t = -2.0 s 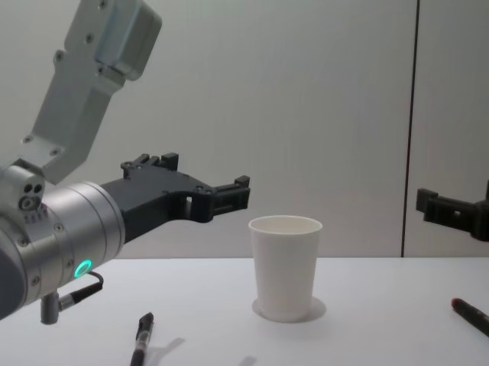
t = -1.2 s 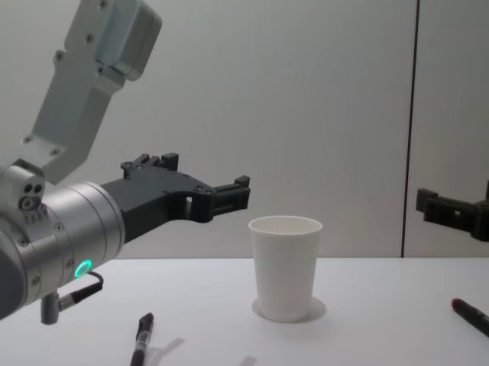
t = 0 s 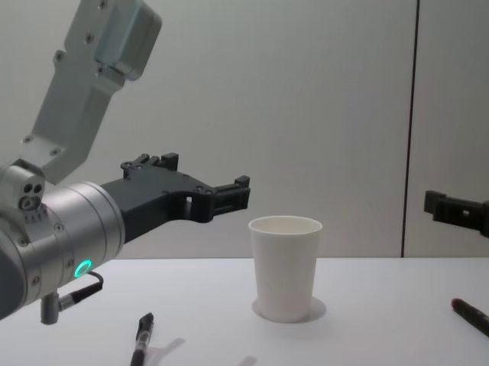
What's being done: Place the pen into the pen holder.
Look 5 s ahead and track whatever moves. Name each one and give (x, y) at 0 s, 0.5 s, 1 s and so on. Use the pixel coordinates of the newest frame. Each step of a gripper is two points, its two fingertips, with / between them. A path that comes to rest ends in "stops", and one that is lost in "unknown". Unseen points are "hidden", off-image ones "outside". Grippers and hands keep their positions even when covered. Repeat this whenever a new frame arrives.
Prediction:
right gripper: (429, 199)/(487, 189) (445, 205)/(487, 197) (457, 213)/(487, 206) (461, 228)/(487, 220) (466, 243)/(487, 235) (465, 259)/(487, 252) (463, 276)/(487, 269) (460, 292)/(487, 285) (455, 305)/(487, 297) (455, 310)/(487, 302) (459, 311)/(484, 303)

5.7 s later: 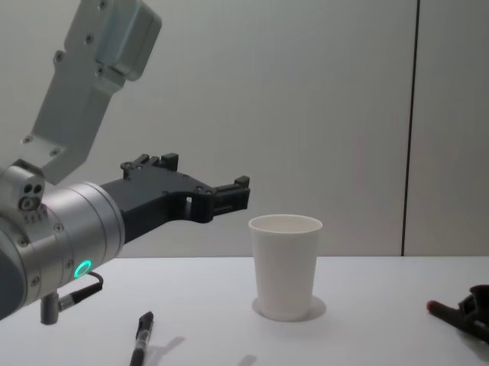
black marker with red ends: (469, 324) (474, 319) (476, 291) (473, 252) (466, 212) (442, 174) (405, 141) (384, 125) (363, 117) (342, 119) (322, 125)
right gripper: (464, 312)/(479, 303) (469, 304)/(481, 295) (473, 278)/(484, 270) (468, 239)/(479, 232) (456, 197)/(468, 191) (427, 155)/(439, 146) (390, 124)/(403, 115) (371, 110)/(385, 100) (352, 102)/(366, 92) (332, 104)/(346, 95) (313, 111)/(327, 102)

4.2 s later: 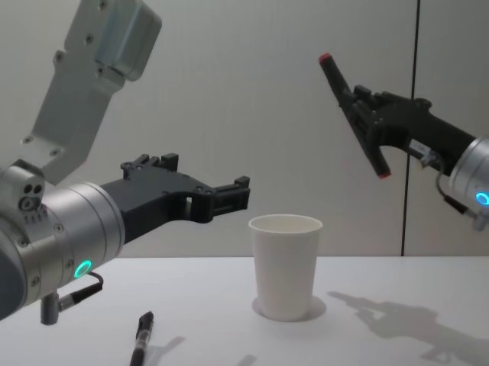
black marker with red ends: (355, 116) (333, 120) (316, 129) (304, 139) (297, 149) (295, 156) (274, 231) (292, 246) (299, 252) stops
right gripper: (345, 101)/(358, 91) (324, 106)/(337, 97) (307, 115)/(321, 106) (296, 125)/(309, 116) (288, 135)/(301, 126) (286, 142)/(299, 133) (278, 144)/(299, 138) (270, 150)/(308, 139) (273, 148)/(318, 135) (284, 141)/(329, 128) (298, 135)/(345, 122)

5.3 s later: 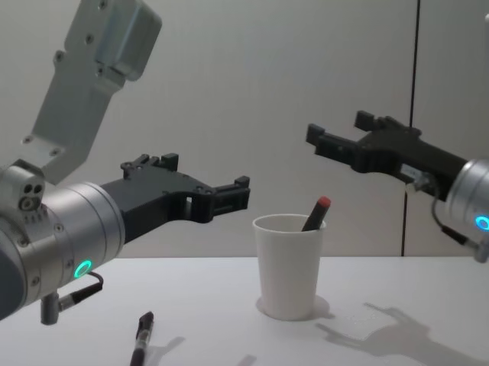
left gripper: (172, 158)/(244, 181) (172, 158)/(244, 181) (172, 158)/(244, 181) (172, 158)/(244, 181) (172, 158)/(244, 181) (172, 158)/(244, 181) (164, 164)/(235, 187) (153, 175)/(222, 200) (131, 209)/(200, 231) (119, 236)/(189, 258) (110, 260)/(181, 282)
right gripper: (312, 133)/(361, 119) (351, 139)/(404, 125) (389, 156)/(447, 143) (418, 172)/(478, 158) (440, 189)/(487, 178) (451, 201)/(487, 190) (455, 204)/(487, 194) stops

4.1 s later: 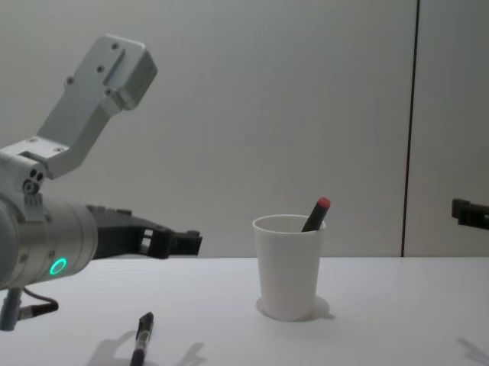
left gripper: (126, 216)/(196, 238) (117, 240)/(188, 263) (108, 265)/(180, 287) (99, 290)/(172, 312) (98, 294)/(171, 315) (96, 300)/(170, 320) (95, 309)/(168, 329) (95, 318)/(169, 339) (95, 326)/(170, 347) (97, 333)/(168, 351) (106, 337)/(160, 351)

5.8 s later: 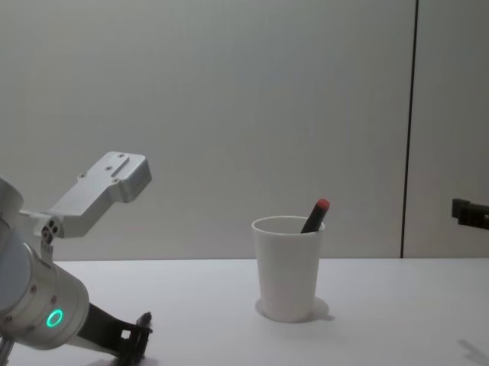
black and clear pen: (133, 345) (130, 335) (125, 300) (132, 257) (154, 208) (187, 171) (223, 143) (267, 142) (302, 146) (338, 151) (359, 153)
left gripper: (128, 345)/(141, 350) (127, 329)/(139, 334) (122, 294)/(135, 300) (126, 254)/(139, 258) (144, 205)/(157, 210) (174, 168)/(188, 173) (208, 143)/(222, 147) (250, 142)/(265, 147) (286, 146)/(301, 152) (322, 149)/(337, 156) (343, 152)/(359, 159)

